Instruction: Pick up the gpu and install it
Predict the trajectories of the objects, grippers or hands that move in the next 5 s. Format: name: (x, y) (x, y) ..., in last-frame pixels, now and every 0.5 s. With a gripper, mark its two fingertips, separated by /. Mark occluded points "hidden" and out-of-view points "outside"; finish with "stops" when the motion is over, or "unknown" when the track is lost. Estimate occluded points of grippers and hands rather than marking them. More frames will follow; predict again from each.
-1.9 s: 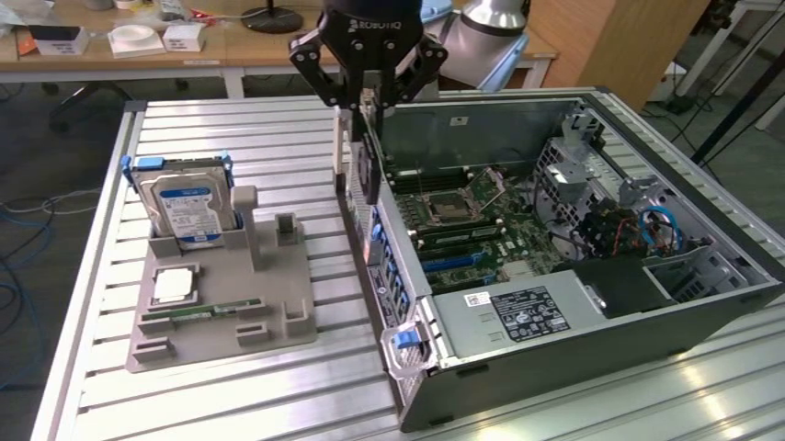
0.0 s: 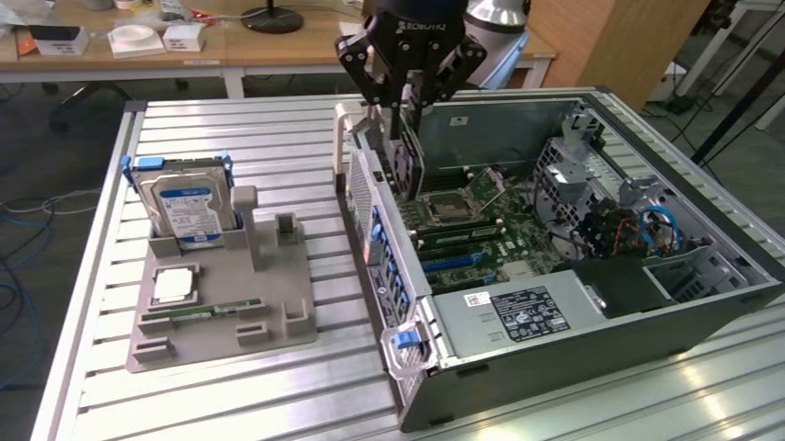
graphics card with black fan: (404, 147) (410, 147) (417, 146) (426, 144) (435, 143) (443, 142) (451, 141) (459, 140) (468, 139) (476, 138) (485, 137)
gripper: (407, 133)/(392, 134) (414, 132)/(399, 134) (423, 132)/(408, 133) (431, 131)/(417, 133) (443, 131)/(428, 132) (452, 130)/(437, 131) (460, 130)/(446, 131) (468, 129)/(455, 130) (477, 129)/(463, 130) (487, 128)/(473, 129) (497, 127)/(484, 129)

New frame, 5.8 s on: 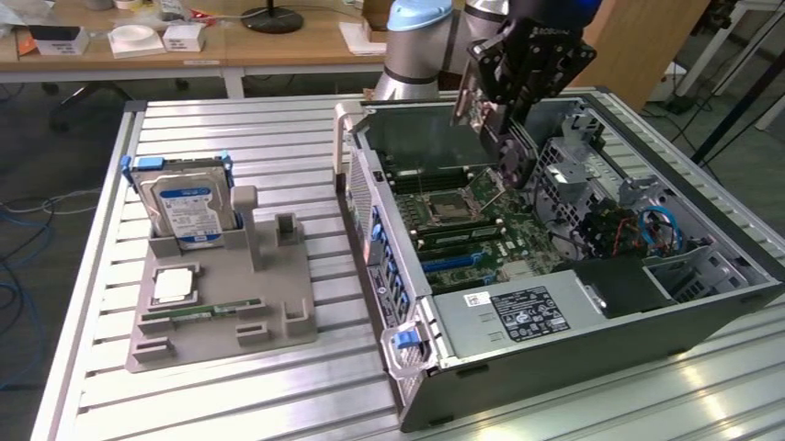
graphics card with black fan: (499, 136) (505, 135) (511, 134) (517, 133) stops
gripper: (511, 126)/(498, 128) (519, 126)/(506, 127) (526, 125)/(514, 127) (530, 125)/(518, 126) (536, 124)/(524, 126) stops

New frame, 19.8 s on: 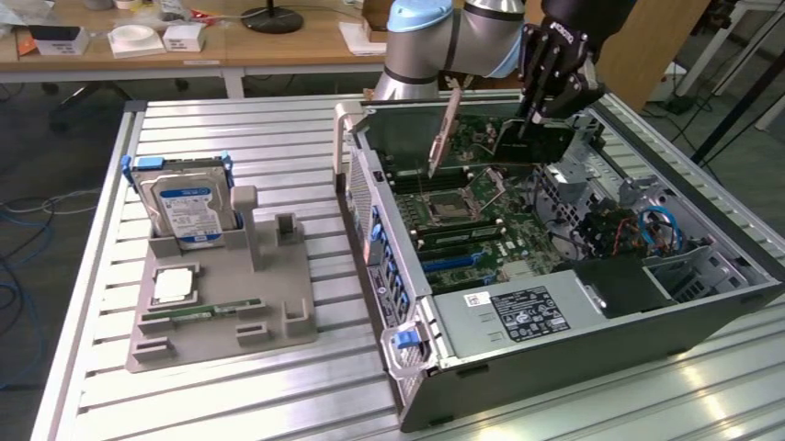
graphics card with black fan: (502, 138) (502, 141) (503, 144) (504, 147) (503, 152) (501, 159) (501, 168) stops
gripper: (522, 126)/(528, 135) (523, 128)/(528, 136) (522, 132)/(528, 140) (522, 134)/(528, 143) (522, 137)/(528, 145) (521, 145)/(526, 154) (520, 154)/(526, 163) (519, 159)/(524, 168) stops

